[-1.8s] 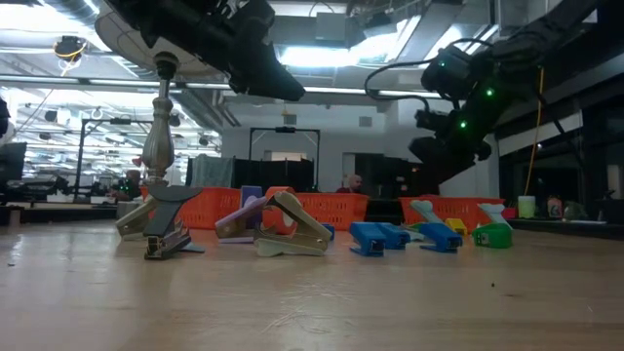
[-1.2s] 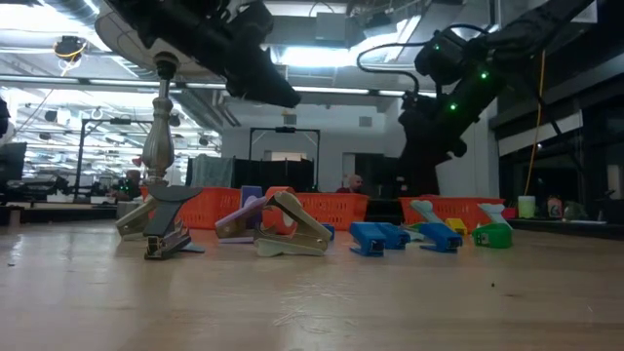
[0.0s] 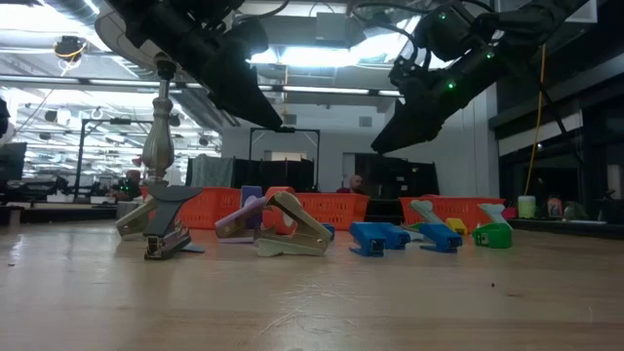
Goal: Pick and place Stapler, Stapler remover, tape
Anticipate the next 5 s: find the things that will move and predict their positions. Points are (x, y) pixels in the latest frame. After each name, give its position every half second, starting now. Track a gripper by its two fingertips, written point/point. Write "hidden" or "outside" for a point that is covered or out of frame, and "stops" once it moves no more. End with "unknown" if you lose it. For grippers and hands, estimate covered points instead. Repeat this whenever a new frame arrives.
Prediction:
purple tape roll: (252, 209) (252, 209) (252, 209) (252, 209) (252, 209) (252, 209) (251, 210) (244, 216) (233, 223) (232, 221) (228, 216)
robot's left gripper: (278, 130)/(280, 127) (277, 130)/(280, 127) (268, 139)/(271, 135) (251, 154)/(250, 147) (250, 150)/(236, 153) (242, 169)/(222, 174) (255, 183)/(230, 190) (260, 200)/(234, 208) (245, 197)/(226, 201) (229, 226)/(214, 229) (220, 231)/(217, 232)
robot's right gripper: (373, 149)/(378, 153) (372, 146)/(376, 151) (374, 147)/(374, 148) (368, 138)/(368, 138) (368, 136)/(367, 139) stops

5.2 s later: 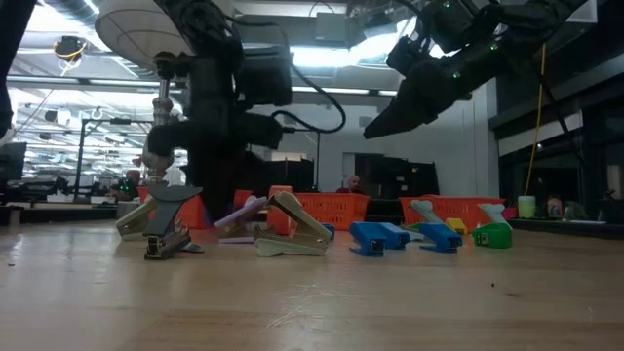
purple tape roll: (227, 214) (252, 157) (308, 77) (321, 60) (323, 58) (322, 69) (322, 81) (341, 98) (388, 123) (445, 156) (477, 180)
robot's left gripper: (221, 223)/(218, 222) (252, 155)/(250, 153) (311, 66)/(307, 60) (325, 47)/(321, 42) (326, 46)/(322, 40) (316, 58)/(312, 51) (317, 62)/(312, 52) (317, 108)/(311, 97) (293, 145)/(291, 141) (292, 147)/(287, 147) (292, 148)/(288, 148)
robot's right gripper: (367, 133)/(365, 138) (369, 135)/(363, 134) (361, 83)/(346, 84) (356, 52)/(341, 54) (342, 62)/(328, 65) (331, 63)/(316, 65) (329, 66)/(320, 67) (349, 97)/(339, 101) (396, 118)/(393, 121) (448, 149)/(452, 151) (476, 174)/(484, 173)

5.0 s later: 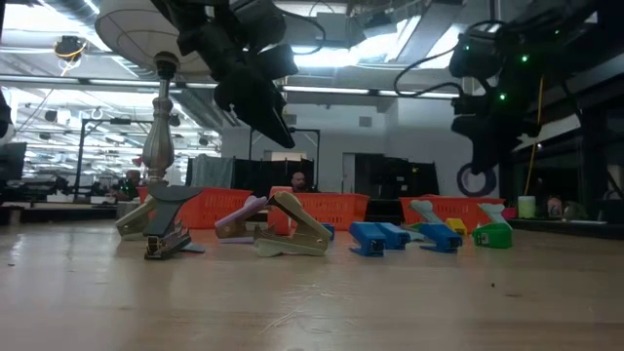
purple tape roll: (477, 180) (474, 196) (477, 201) hidden hidden hidden hidden hidden hidden hidden hidden
robot's left gripper: (292, 148)/(288, 148) (292, 148)/(289, 146) (289, 150)/(288, 147) (290, 149)/(288, 146) (285, 152)/(283, 148) (264, 164)/(256, 162) (265, 180)/(259, 179) stops
robot's right gripper: (476, 174)/(484, 173) (474, 191)/(481, 189) (477, 196)/(486, 193) (471, 194)/(484, 191) (449, 169)/(461, 168) (430, 153)/(441, 157) stops

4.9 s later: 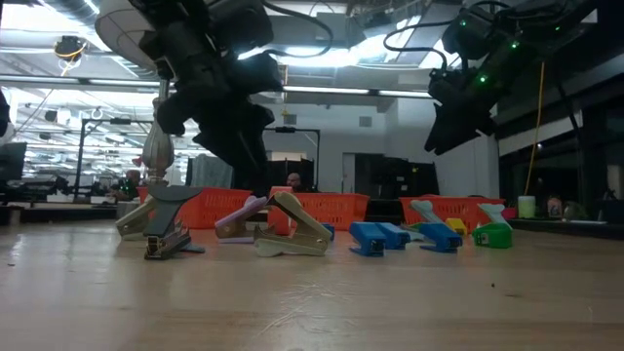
orange tape roll: (281, 211) (281, 211) (281, 211) (281, 211) (281, 211) (286, 210) (293, 211) (298, 216) (302, 222) stops
robot's left gripper: (266, 178)/(256, 180) (266, 182)/(257, 183) (266, 182)/(258, 183) (264, 182)/(256, 184) (266, 178)/(259, 184) (278, 193)/(270, 205) (310, 202)/(301, 214) (308, 224)/(306, 228) (314, 183)/(314, 183) (316, 145)/(316, 145) (315, 184)/(316, 184)
robot's right gripper: (427, 151)/(437, 155) (427, 151)/(437, 155) (427, 151)/(437, 155) (427, 151)/(437, 155) (427, 151)/(437, 155) (427, 151)/(437, 155) (427, 151)/(437, 155) (427, 151)/(437, 155) (416, 141)/(425, 147) (404, 129)/(412, 136) (404, 130)/(412, 137)

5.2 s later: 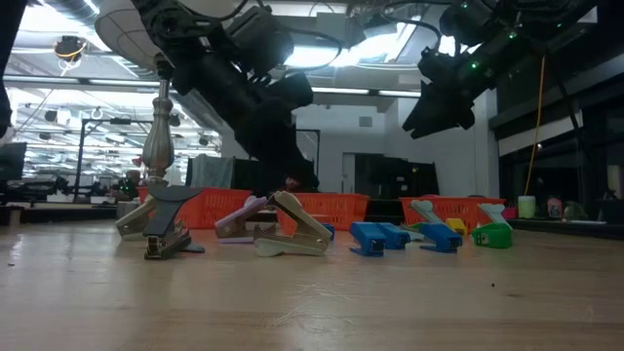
orange tape roll: (304, 224) (304, 224) (304, 224) (302, 223) (282, 212) (276, 213) (274, 218) (283, 193) (309, 129) (304, 92) (307, 76)
robot's left gripper: (314, 188)/(315, 188) (305, 221)/(305, 225) (304, 222)/(304, 227) (303, 223)/(303, 228) (272, 238)/(272, 240) (271, 237)/(268, 242) (271, 236)/(267, 241) (281, 208)/(280, 209) (323, 135)/(323, 135) (321, 85)/(320, 83) (323, 70)/(322, 67)
robot's right gripper: (404, 130)/(412, 138) (402, 141)/(409, 148) (401, 154)/(408, 160) (401, 154)/(408, 159) (398, 151)/(405, 157) (398, 152)/(405, 157) (398, 152)/(405, 157) (393, 146)/(400, 152) (353, 117)/(356, 121) (323, 102)/(327, 105) (314, 74)/(316, 80)

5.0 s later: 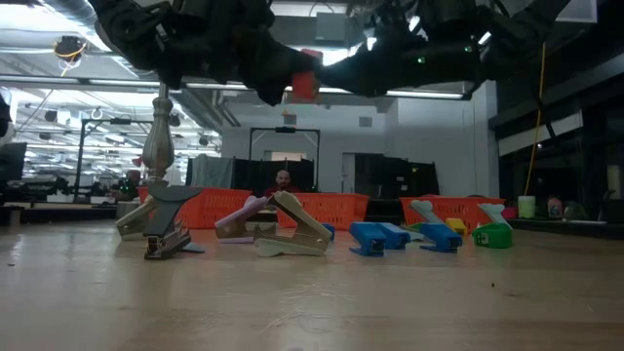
orange tape roll: (307, 76) (316, 85) (326, 95) (388, 141) (449, 174) (470, 188) (472, 196) hidden hidden hidden hidden
robot's left gripper: (323, 70)/(322, 67) (333, 66)/(331, 62) (330, 96)/(330, 89) (315, 122)/(319, 115) (311, 128)/(315, 124) (310, 133)/(313, 129) (309, 135)/(312, 131) (308, 135)/(311, 130) (287, 97)/(288, 90) (247, 71)/(248, 64) (242, 58)/(242, 49)
robot's right gripper: (314, 74)/(316, 80) (314, 70)/(315, 73) (323, 96)/(323, 96) (387, 144)/(388, 144) (459, 179)/(461, 177) (474, 184)/(478, 181) (472, 187)/(480, 179) (470, 192)/(478, 186) (470, 192)/(477, 186) (471, 200)/(476, 197) (474, 123)/(471, 132)

